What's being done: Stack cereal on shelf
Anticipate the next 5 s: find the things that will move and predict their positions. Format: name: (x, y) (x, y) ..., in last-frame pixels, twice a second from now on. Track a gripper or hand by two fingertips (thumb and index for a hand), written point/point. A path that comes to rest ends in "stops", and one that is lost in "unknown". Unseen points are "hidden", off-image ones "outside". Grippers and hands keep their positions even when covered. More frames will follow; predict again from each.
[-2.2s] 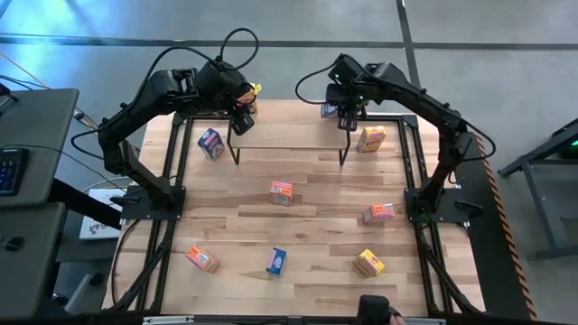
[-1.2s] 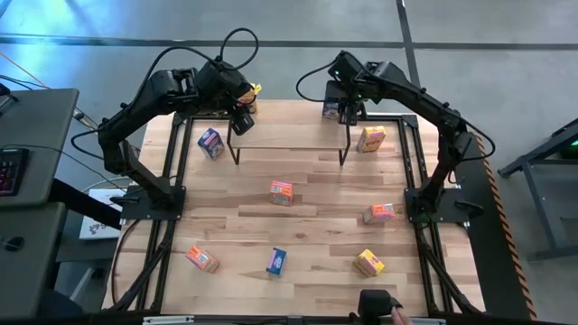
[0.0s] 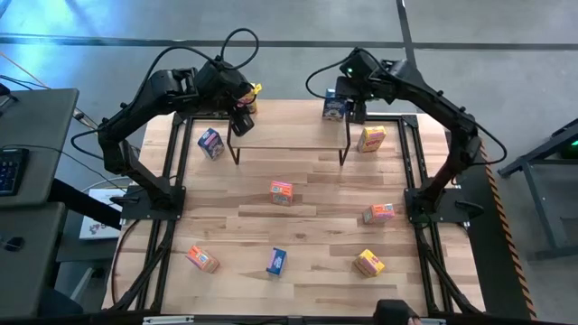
robot's left gripper: (244, 94)/(252, 107) (254, 118)/(258, 133) (260, 145)/(261, 161) (270, 156)/(271, 171) (275, 165)/(276, 179) (278, 172)/(278, 186) (281, 178)/(280, 191) (283, 179)/(282, 192) (281, 181)/(280, 194) stops
robot's right gripper: (347, 103)/(350, 88) (349, 111)/(353, 96) (355, 128)/(360, 113) (354, 143)/(357, 128) stops

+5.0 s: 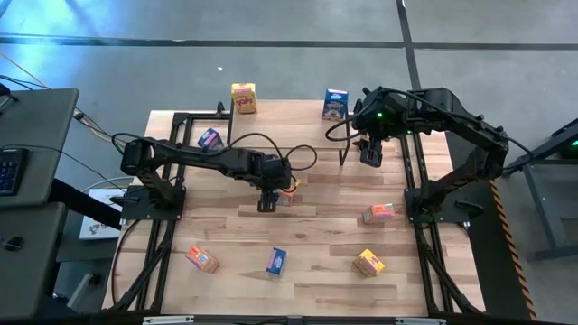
orange cereal box: (283, 192) (284, 196) (288, 178) (293, 135) (290, 93) (289, 84) (290, 99) stops
hand on the left: outside outside outside outside outside (230, 321)/(225, 313) (246, 317)/(240, 307) (246, 316)/(247, 303) stops
robot's left gripper: (279, 183)/(278, 196) (280, 188)/(279, 196) (284, 180)/(283, 188) (288, 123)/(288, 132) (277, 80)/(278, 90) (276, 71)/(278, 81) (282, 91)/(283, 99) (285, 94)/(286, 103) stops

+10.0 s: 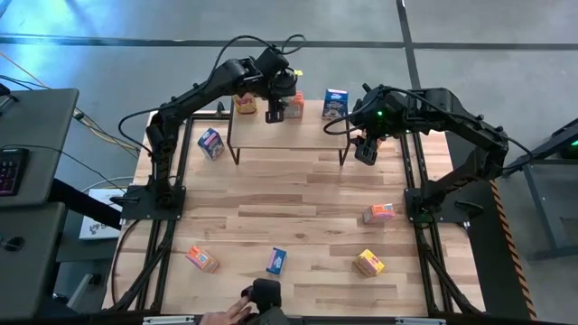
hand on the left: (249, 311)/(248, 298) (238, 317)/(236, 306) (228, 322)/(223, 313) outside outside outside outside outside outside outside outside
robot's left gripper: (287, 91)/(287, 104) (285, 87)/(286, 100) (275, 80)/(279, 94) (261, 89)/(267, 102) (253, 108)/(259, 121) (248, 128)/(254, 142) (255, 147)/(260, 161) (257, 158)/(260, 173) stops
robot's right gripper: (349, 141)/(353, 126) (349, 141)/(353, 126) (349, 141)/(353, 126) (349, 141)/(353, 126) (349, 140)/(354, 126) (345, 145)/(350, 131) (354, 171)/(361, 159) (361, 207)/(370, 195) (370, 242)/(379, 231) (372, 261)/(381, 251) (369, 270)/(378, 259)

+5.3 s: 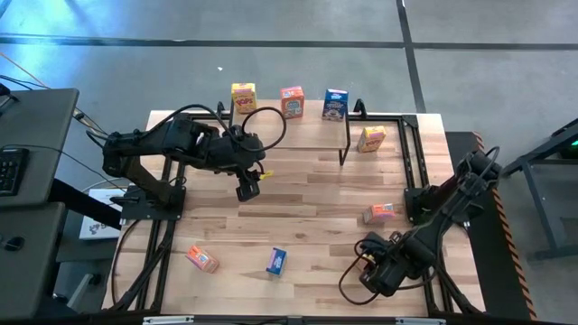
yellow cereal box: (368, 263) (368, 263) (368, 263) (366, 258) hidden (317, 200) (316, 189) (316, 175) (314, 168) stops
robot's left gripper: (260, 158)/(264, 173) (260, 158)/(265, 173) (260, 157)/(265, 171) (261, 158)/(265, 173) (265, 154)/(266, 175) (272, 152)/(272, 174) (289, 150)/(289, 172) (298, 153)/(298, 175) (304, 156)/(304, 178) (304, 159)/(303, 175) (304, 162)/(303, 176)
robot's right gripper: (368, 271)/(377, 260) (368, 271)/(376, 260) (369, 269)/(374, 261) (366, 265)/(371, 258) (350, 246)/(355, 238) (329, 212)/(333, 203) (324, 187)/(326, 177) (322, 178)/(324, 167) stops

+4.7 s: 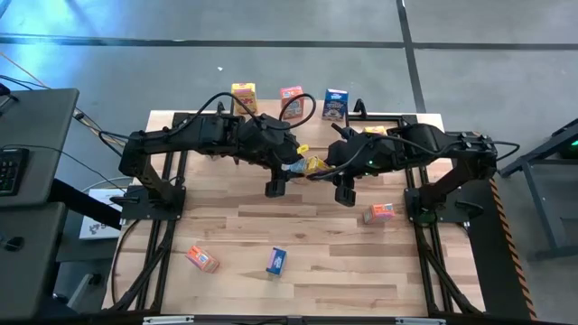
yellow cereal box: (312, 168) (312, 168) (312, 168) (309, 166) (298, 160) (281, 146) (270, 135) (262, 127) (254, 120) (247, 114) (247, 115)
robot's left gripper: (304, 161)/(303, 176) (305, 162)/(303, 177) (304, 162)/(303, 176) (300, 160)/(299, 173) (286, 155)/(286, 168) (271, 139)/(273, 150) (262, 130)/(265, 139) (256, 124)/(259, 132) (247, 116)/(250, 124) (242, 110)/(245, 118) (242, 111)/(245, 119)
robot's right gripper: (319, 175)/(321, 165) (321, 178)/(322, 167) (320, 176)/(323, 159) (333, 163)/(336, 146) (349, 156)/(351, 138) (350, 155)/(352, 137) (345, 153)/(350, 136) (337, 163)/(342, 147) (342, 174)/(345, 159) (339, 184)/(341, 170) (352, 185)/(354, 171)

